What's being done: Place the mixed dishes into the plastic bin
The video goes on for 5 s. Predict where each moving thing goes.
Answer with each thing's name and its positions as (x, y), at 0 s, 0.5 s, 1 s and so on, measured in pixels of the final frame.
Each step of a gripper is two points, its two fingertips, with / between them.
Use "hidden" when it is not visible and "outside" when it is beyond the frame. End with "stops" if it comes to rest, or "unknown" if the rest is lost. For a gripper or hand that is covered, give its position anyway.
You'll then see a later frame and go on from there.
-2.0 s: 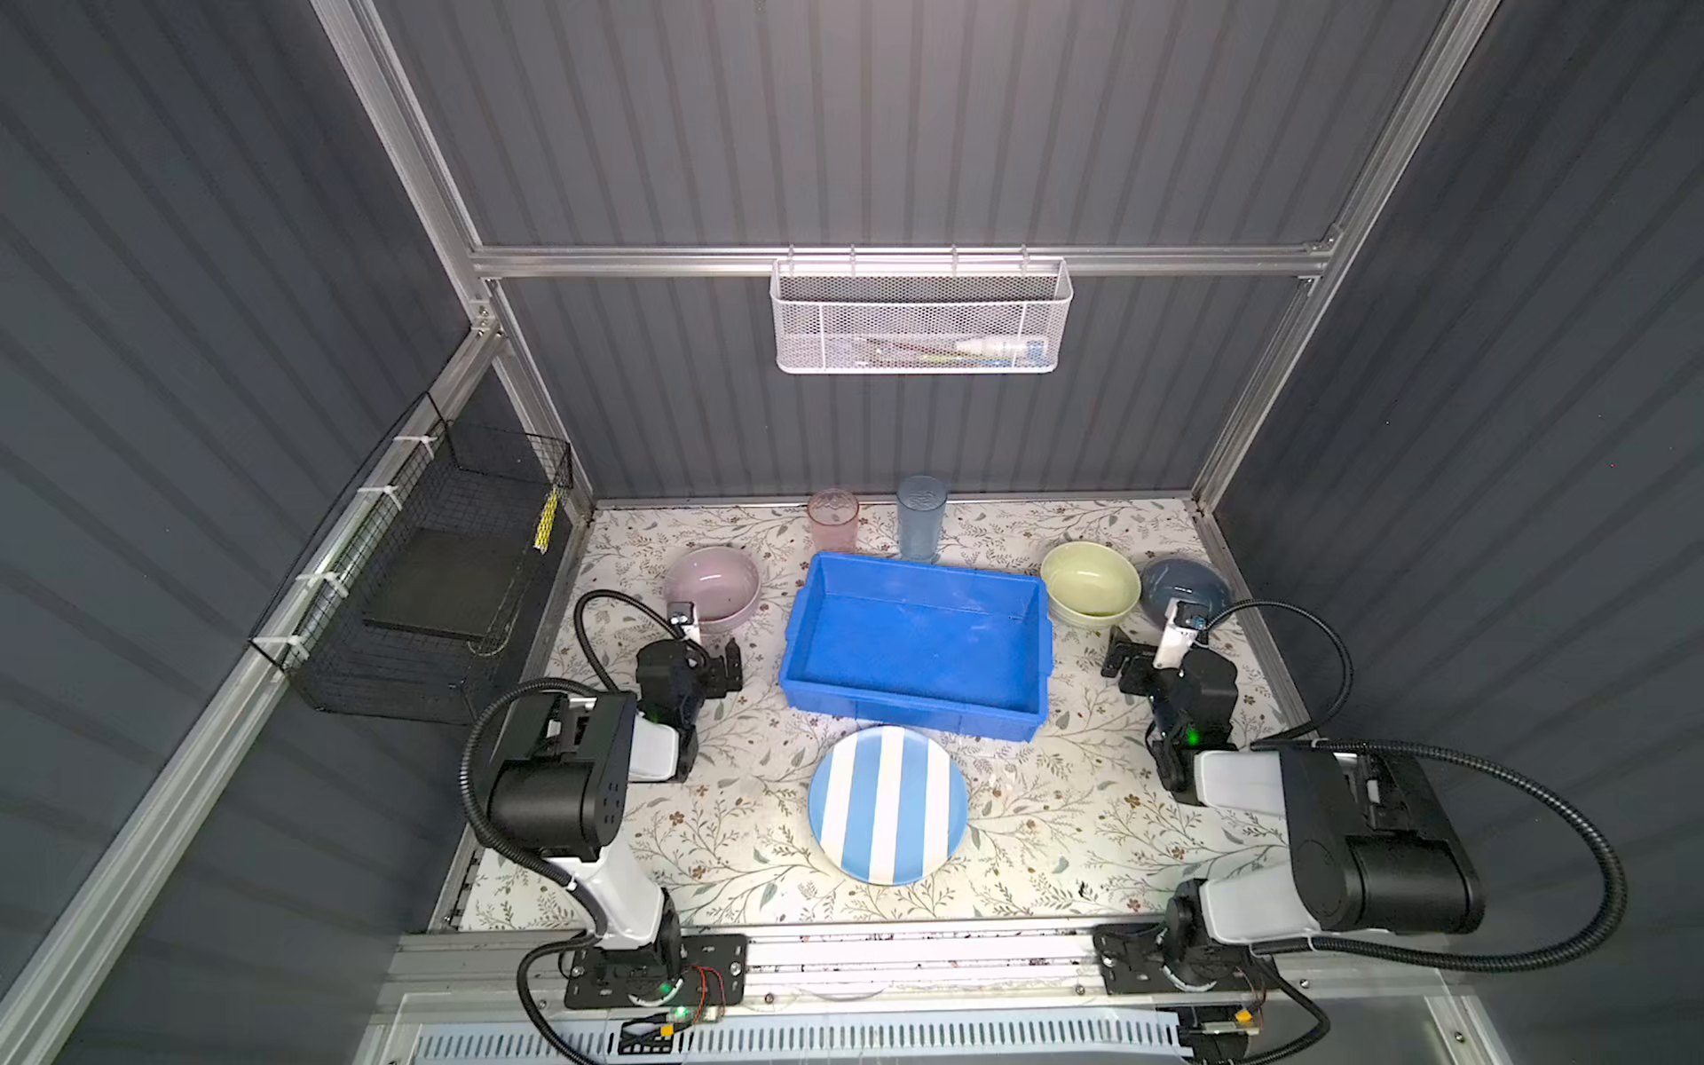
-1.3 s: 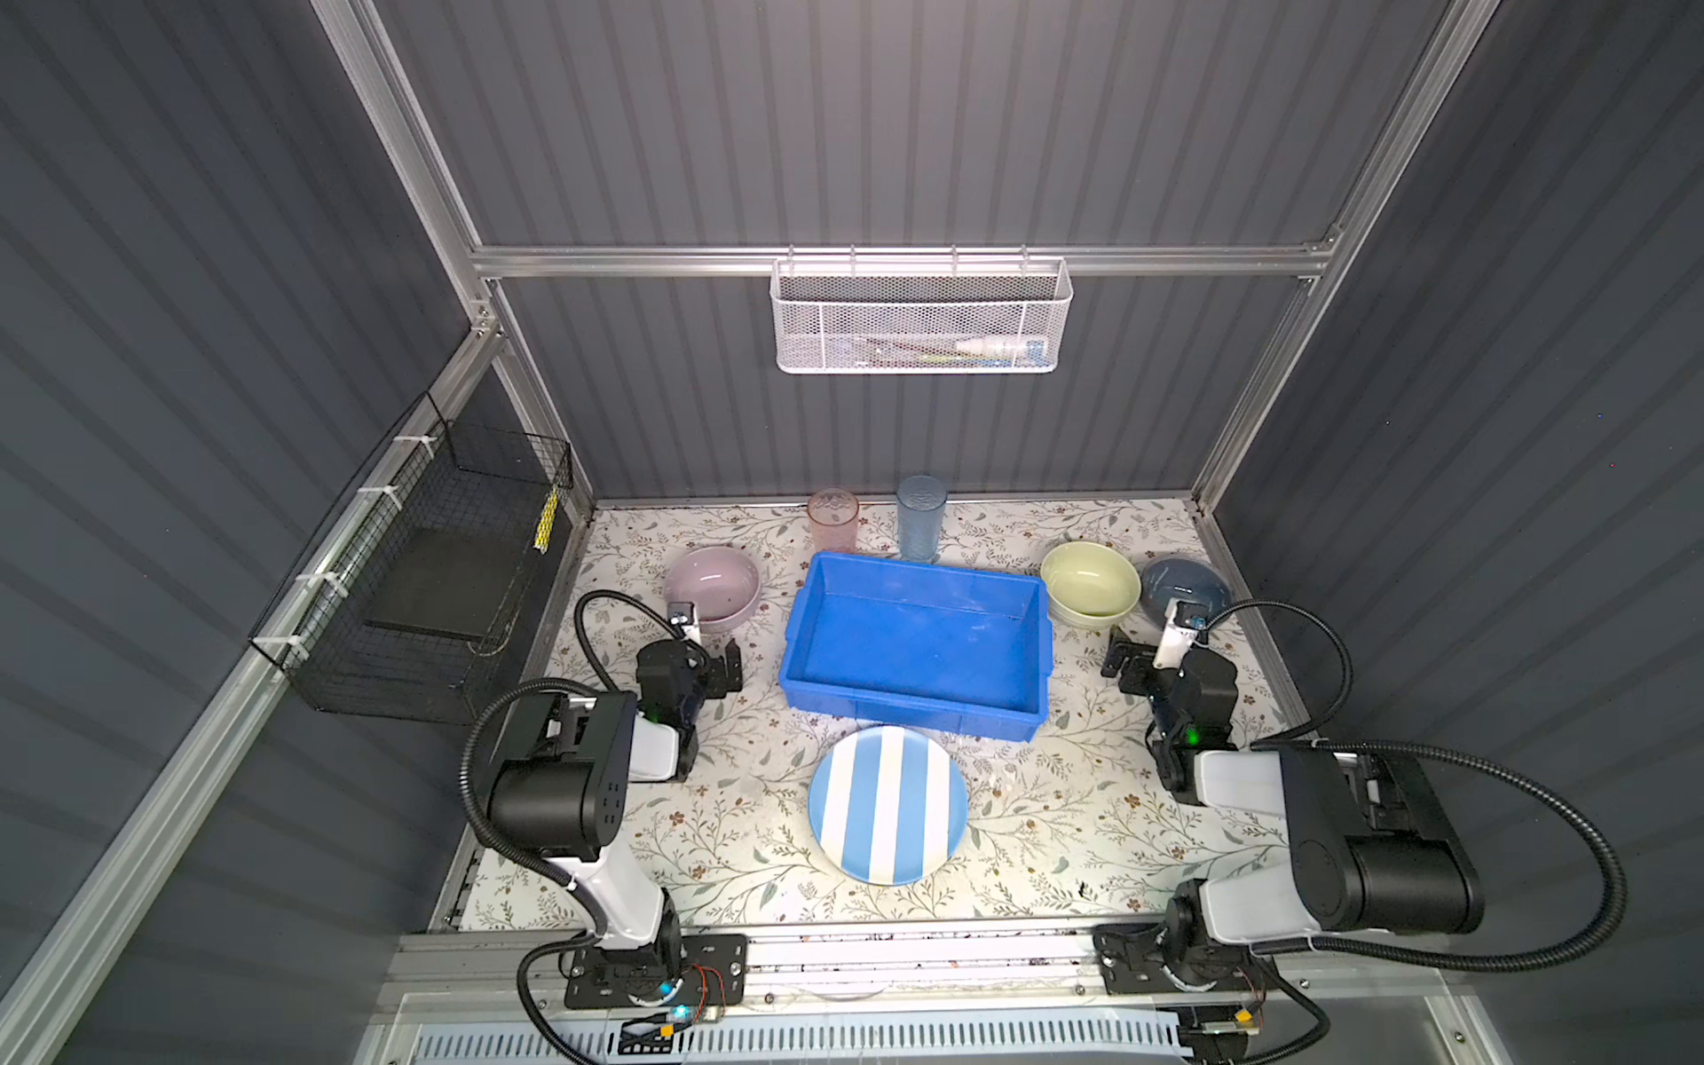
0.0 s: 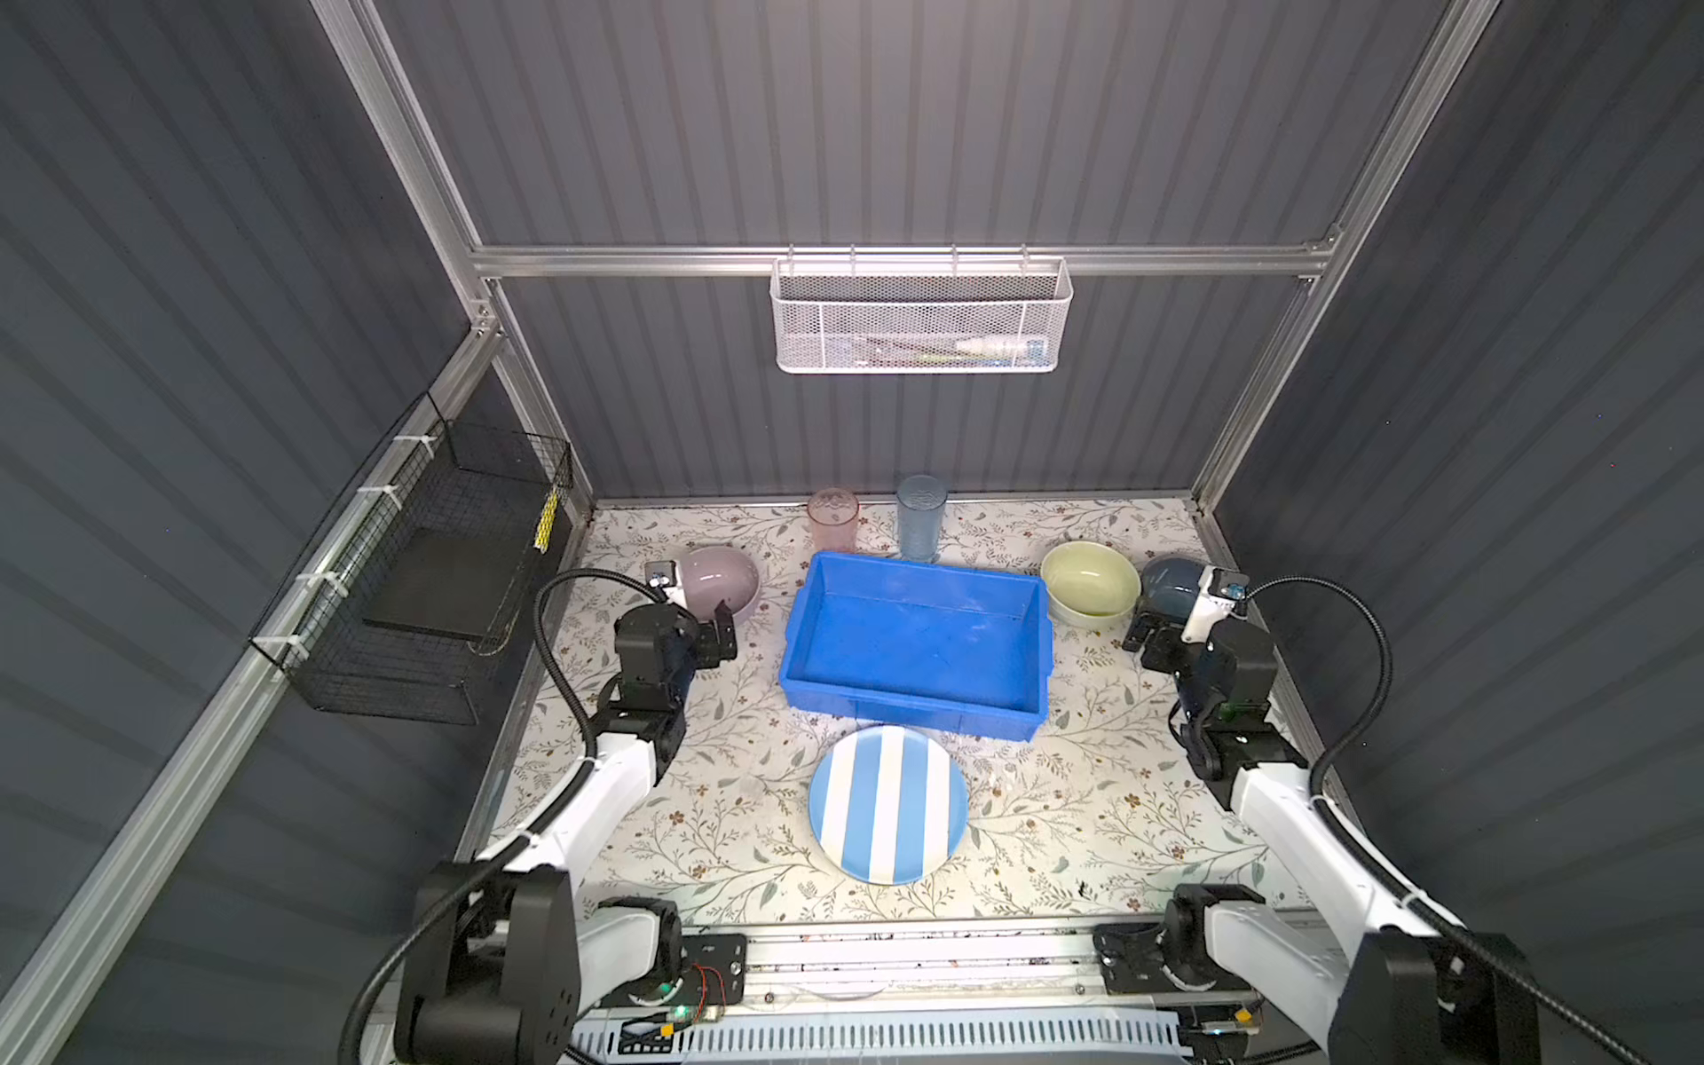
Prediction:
robot's left gripper: (652, 611)/(720, 605) (703, 631)/(761, 618) (736, 721)/(784, 710) (776, 787)/(819, 781) (798, 806)/(832, 805) (811, 804)/(827, 803) stops
robot's right gripper: (1138, 601)/(1210, 616) (1067, 632)/(1129, 631) (1018, 723)/(1058, 717) (980, 791)/(1009, 787) (967, 789)/(990, 791) (958, 792)/(978, 796) (949, 796)/(967, 800) (957, 792)/(970, 794) (945, 783)/(958, 785) (958, 785)/(978, 786) (963, 787)/(985, 788)

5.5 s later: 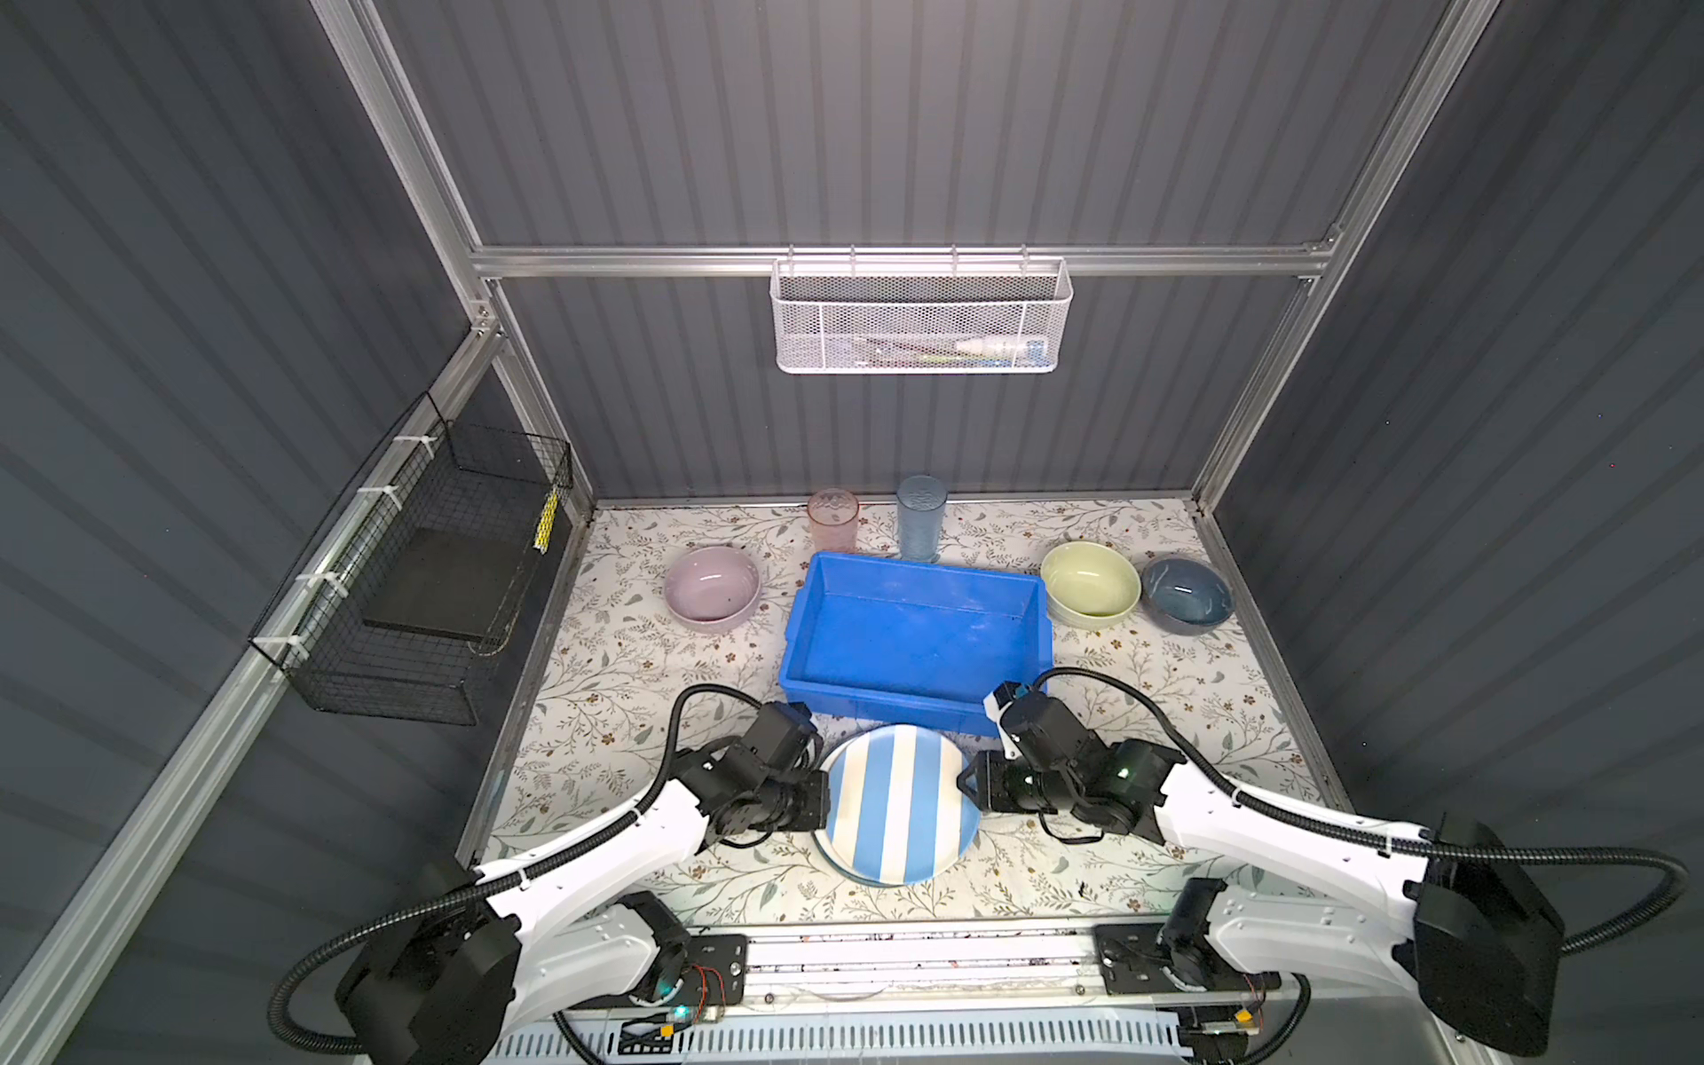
blue and white striped plate: (900, 804) (900, 804) (903, 804) (903, 804) (903, 804) (903, 804) (903, 804) (903, 799) (916, 756) (953, 650) (931, 614)
robot's left gripper: (822, 808)/(828, 808) (823, 808)/(829, 808) (824, 806)/(830, 806) (824, 806)/(829, 806) (824, 806)/(830, 806) (824, 805)/(830, 805) (826, 805)/(831, 804) (806, 801)/(815, 801) (778, 757)/(812, 759) (757, 661)/(789, 660) (761, 648)/(788, 647)
robot's right gripper: (958, 784)/(978, 785) (962, 785)/(981, 786) (964, 788)/(983, 789) (973, 788)/(990, 789) (969, 785)/(983, 786) (960, 788)/(974, 788) (940, 783)/(949, 784) (947, 777)/(949, 777) (962, 736)/(965, 736) (998, 641)/(1001, 641) (973, 603)/(976, 604)

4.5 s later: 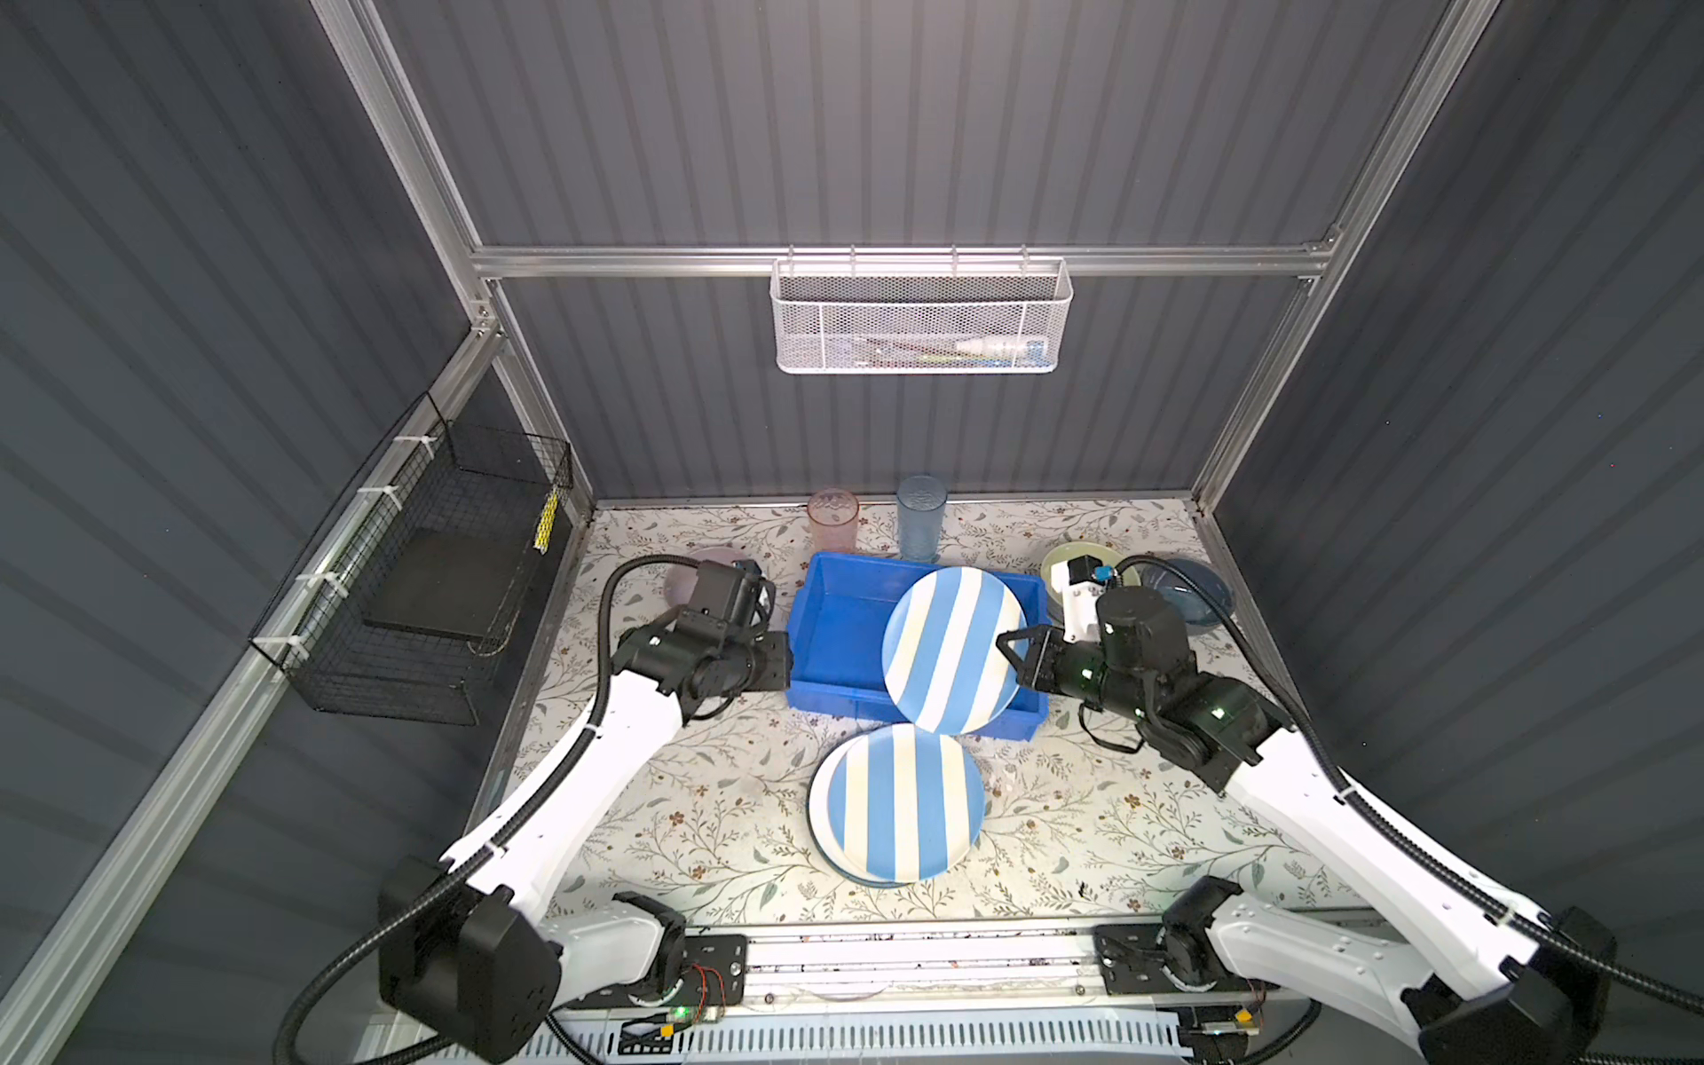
blue and white striped plate: (953, 650) (931, 614) (902, 627) (878, 636) (863, 636) (865, 641) stops
robot's left gripper: (757, 661)/(789, 660) (761, 648)/(788, 647) (781, 657)/(799, 657) (785, 663)/(797, 663) (786, 663)/(798, 663) (786, 663)/(798, 663) (785, 663)/(799, 663) (786, 663)/(801, 663) (784, 663)/(804, 663) (773, 643)/(806, 643) (783, 646)/(821, 647)
robot's right gripper: (998, 641)/(1001, 641) (973, 603)/(976, 604) (936, 616)/(939, 617) (910, 624)/(913, 625) (894, 626)/(902, 629) (897, 632)/(916, 640) (903, 638)/(926, 646) (907, 649)/(934, 657) (910, 650)/(942, 657) (922, 609)/(964, 616) (964, 624)/(1010, 625)

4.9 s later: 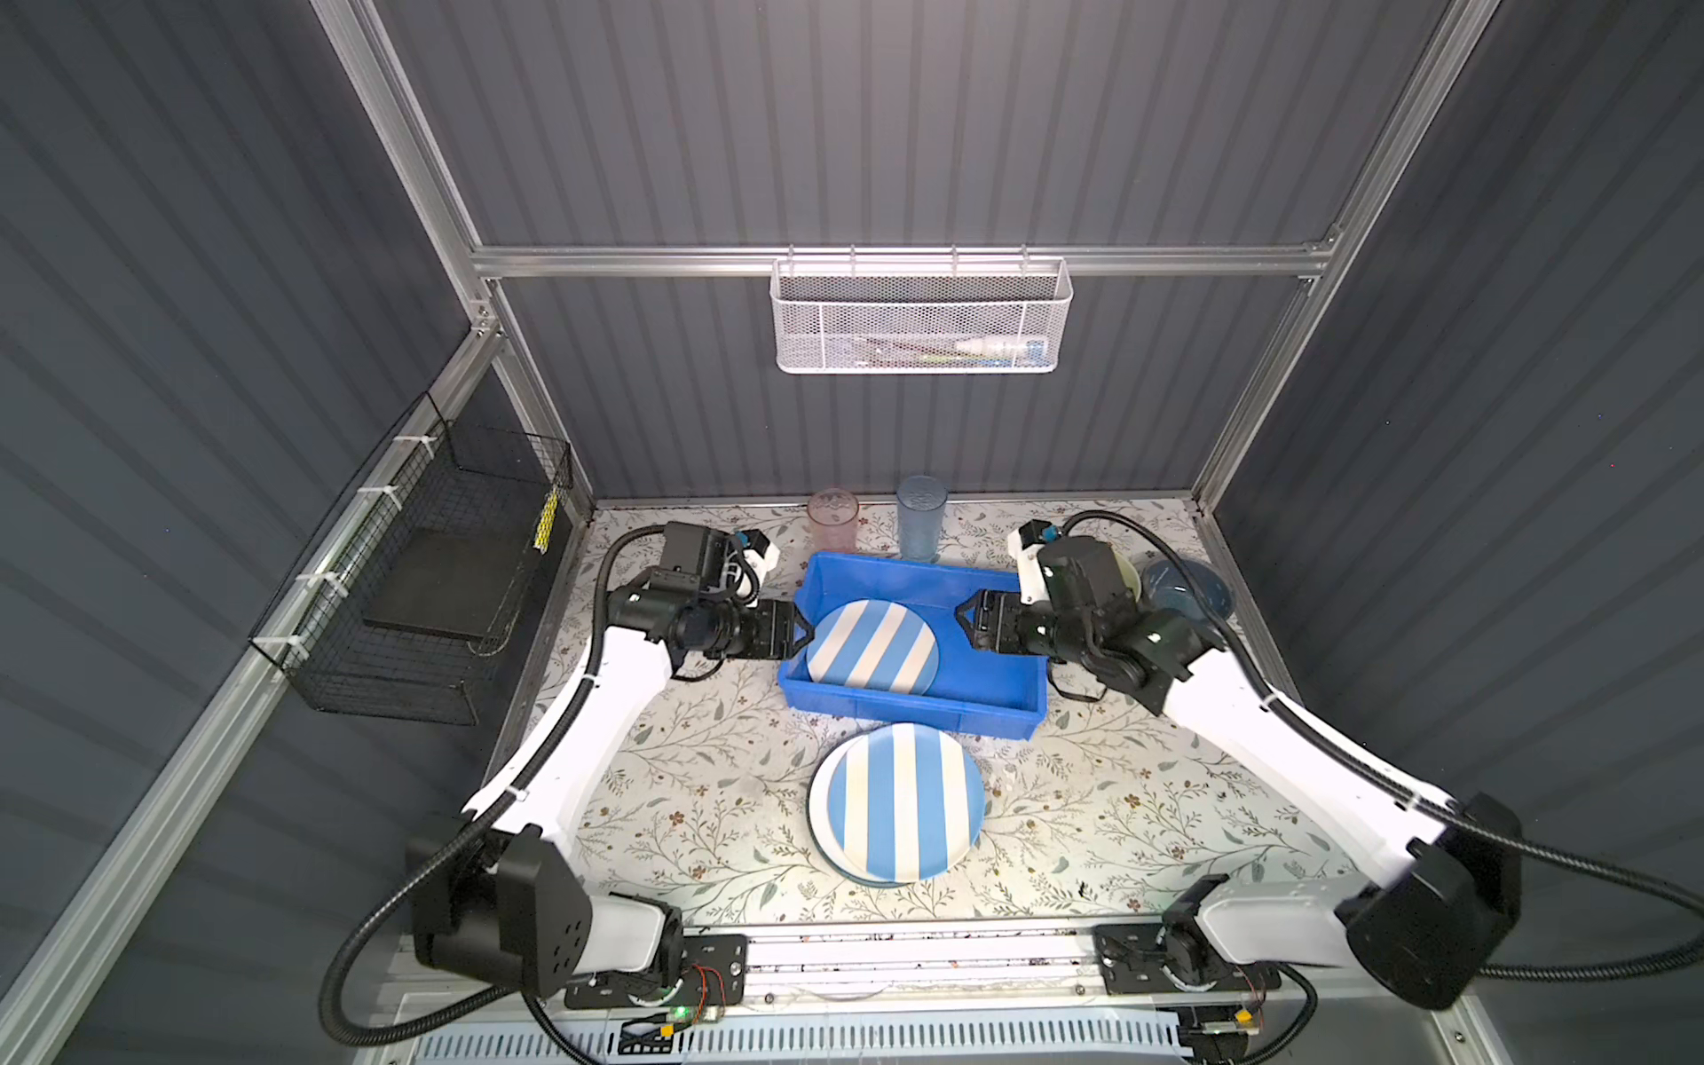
blue and cream striped plate: (905, 804) (905, 804) (905, 804) (905, 804) (908, 802) (917, 798) (924, 793) (937, 777) (949, 736) (947, 666) (926, 626)
robot's left gripper: (775, 636)/(814, 636) (809, 731)/(840, 734) (822, 785)/(847, 786) (823, 794)/(845, 795) (828, 798)/(849, 800) (843, 797)/(863, 798) (849, 795)/(869, 797) (829, 769)/(861, 771) (790, 690)/(828, 689) (768, 654)/(802, 655) (775, 660)/(802, 662)
robot's right gripper: (955, 614)/(1002, 617) (985, 707)/(1022, 706) (983, 758)/(1015, 760) (960, 774)/(992, 772) (952, 780)/(981, 780) (956, 772)/(979, 772) (965, 763)/(970, 763) (981, 763)/(984, 763) (995, 708)/(998, 708) (1001, 642)/(1004, 642) (971, 606)/(974, 607)

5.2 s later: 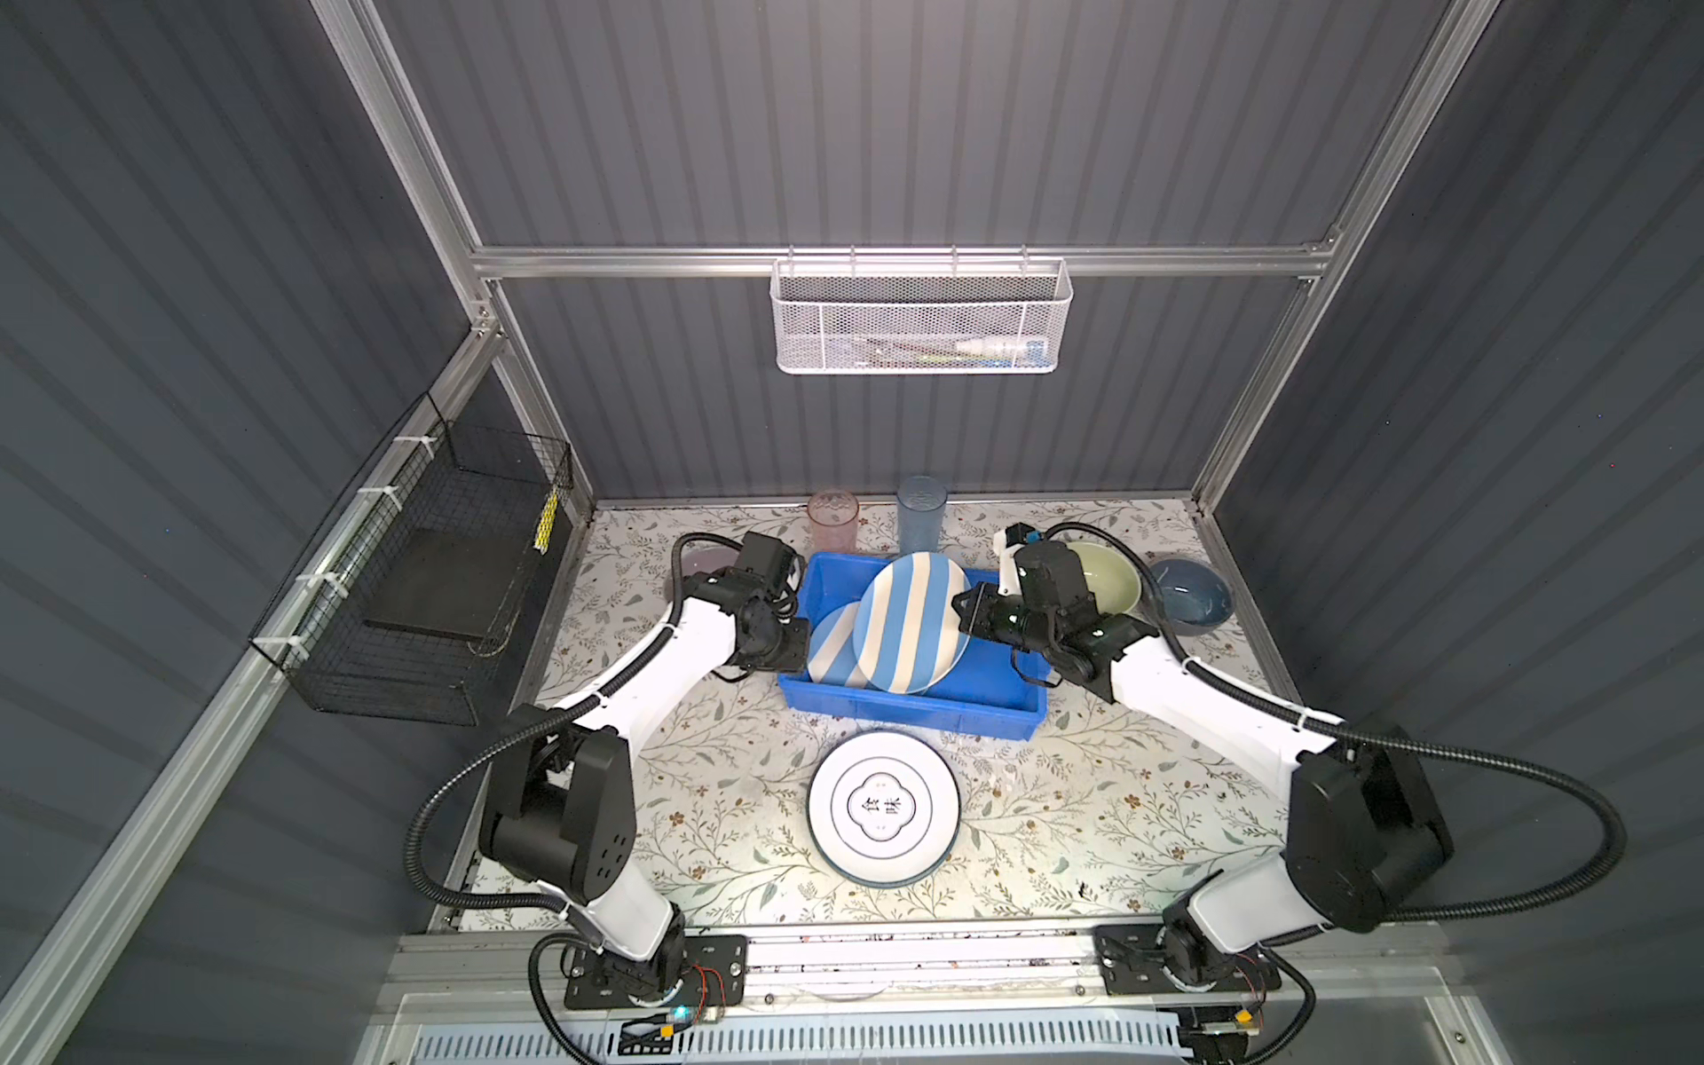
blue and cream striped plate: (911, 623) (892, 638) (877, 642) (873, 645) stops
robot's left gripper: (777, 658)/(803, 659) (779, 659)/(804, 661) (781, 659)/(806, 660) (781, 657)/(806, 658) (781, 658)/(806, 659) (780, 659)/(804, 660) (780, 659)/(804, 660) (778, 659)/(803, 659) (765, 651)/(803, 652) (778, 712)/(815, 714) (789, 788)/(816, 789)
robot's right gripper: (952, 602)/(955, 603) (932, 617)/(934, 617) (913, 623)/(915, 624) (904, 635)/(920, 642) (905, 639)/(931, 647) (904, 645)/(938, 652) (898, 653)/(938, 657) (887, 652)/(926, 657) (912, 634)/(958, 637) (950, 684)/(991, 681) (958, 774)/(991, 770)

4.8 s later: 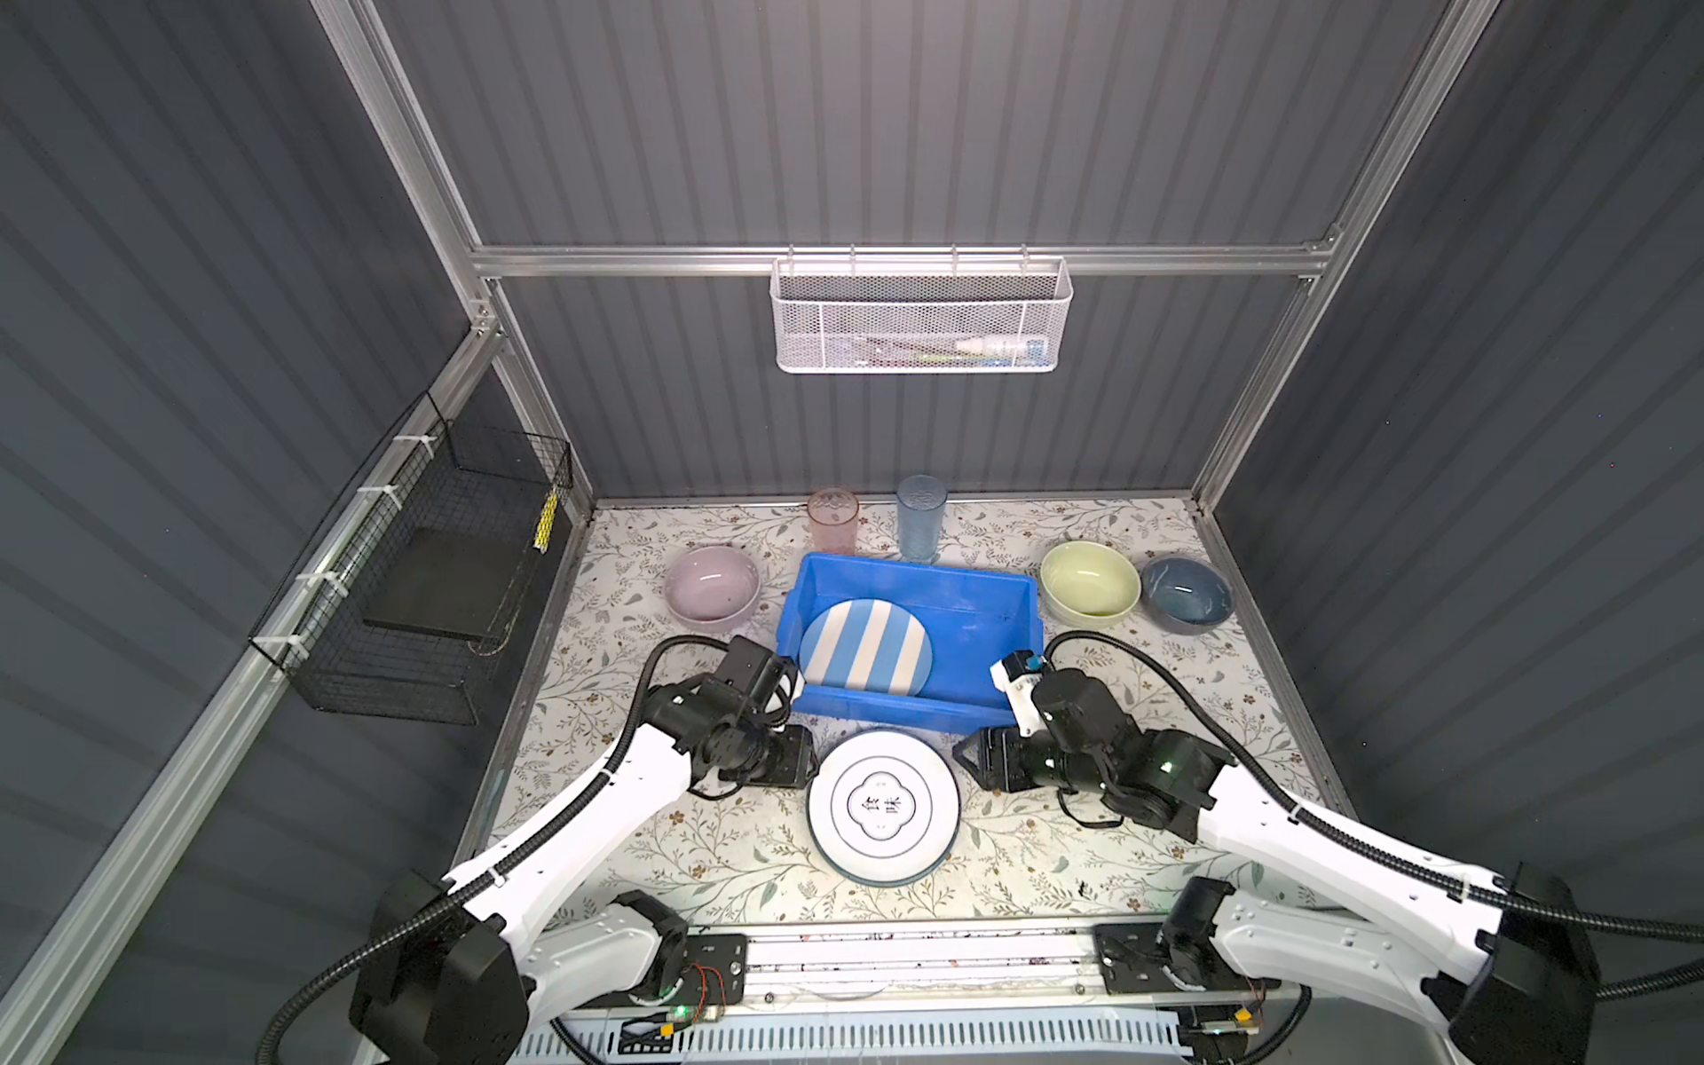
white plate with black characters: (884, 804) (884, 804) (884, 804) (884, 804) (883, 803) (880, 801) (879, 798) (881, 792) (890, 793) (910, 771) (924, 722)
robot's left gripper: (787, 770)/(817, 771) (803, 795)/(820, 795) (805, 802)/(815, 802) (809, 801)/(816, 801) (809, 801)/(816, 801) (809, 800)/(816, 800) (805, 793)/(811, 793) (813, 786)/(819, 785) (798, 793)/(817, 793) (781, 737)/(811, 738) (765, 659)/(795, 659)
robot's right gripper: (955, 753)/(991, 748) (957, 785)/(985, 783) (947, 799)/(975, 797) (943, 799)/(965, 798) (943, 796)/(960, 796) (943, 796)/(958, 796) (935, 788)/(949, 790) (912, 794)/(923, 795) (919, 787)/(925, 787) (942, 773)/(948, 772) (975, 677)/(980, 677)

